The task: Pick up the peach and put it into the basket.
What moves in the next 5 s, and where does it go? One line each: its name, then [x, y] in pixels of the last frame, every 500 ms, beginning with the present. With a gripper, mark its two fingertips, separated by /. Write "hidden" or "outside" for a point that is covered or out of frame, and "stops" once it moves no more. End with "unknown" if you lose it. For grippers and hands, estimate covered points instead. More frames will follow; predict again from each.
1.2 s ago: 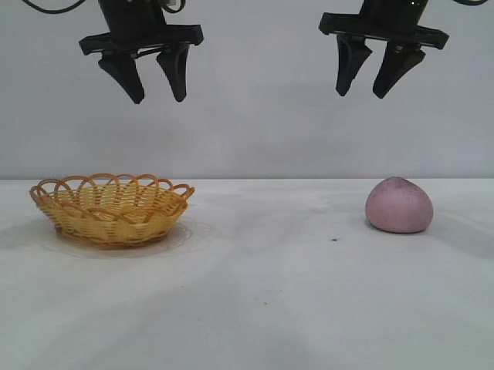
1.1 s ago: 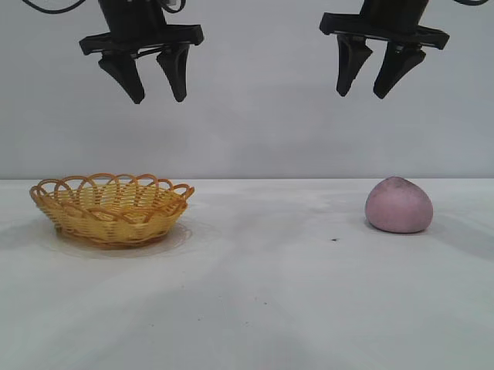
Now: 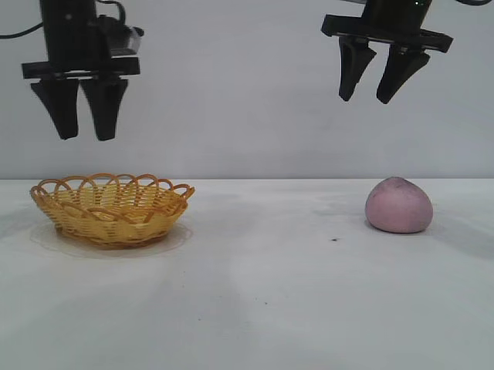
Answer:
yellow wicker basket: [112, 210] [139, 208] [166, 205] [194, 211] [222, 223] [227, 225] stops
left gripper: [69, 138]/[106, 140] [83, 164]/[110, 163] [98, 190]/[115, 186] [114, 217]/[130, 207] [132, 245]/[153, 226] [78, 201]/[140, 168] outside outside outside outside outside
right gripper: [345, 100]/[384, 103] [345, 101]/[384, 103] [346, 101]/[384, 104] [345, 102]/[383, 105] [344, 102]/[383, 105] [344, 103]/[383, 106] [341, 102]/[380, 106] [341, 104]/[376, 108] [342, 105]/[375, 110] [346, 109]/[378, 113] [359, 133]/[388, 134]

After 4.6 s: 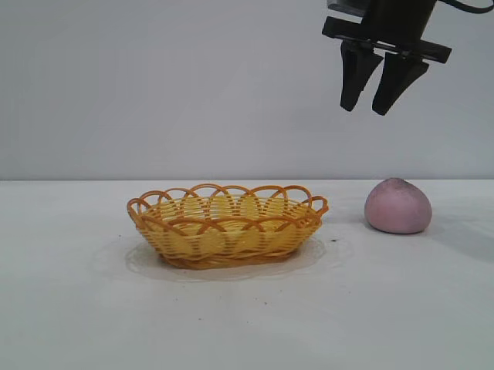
pink peach: [398, 206] [399, 205] [399, 203] [370, 204] [303, 205] [236, 207] [225, 209] [222, 211] stops
right gripper: [347, 110]/[380, 114] [364, 142]/[391, 142] [381, 175]/[401, 169] [360, 192]/[380, 185] [293, 191]/[316, 186] [225, 189]/[253, 187] [315, 170]/[343, 170] [426, 148]/[454, 150] outside outside outside

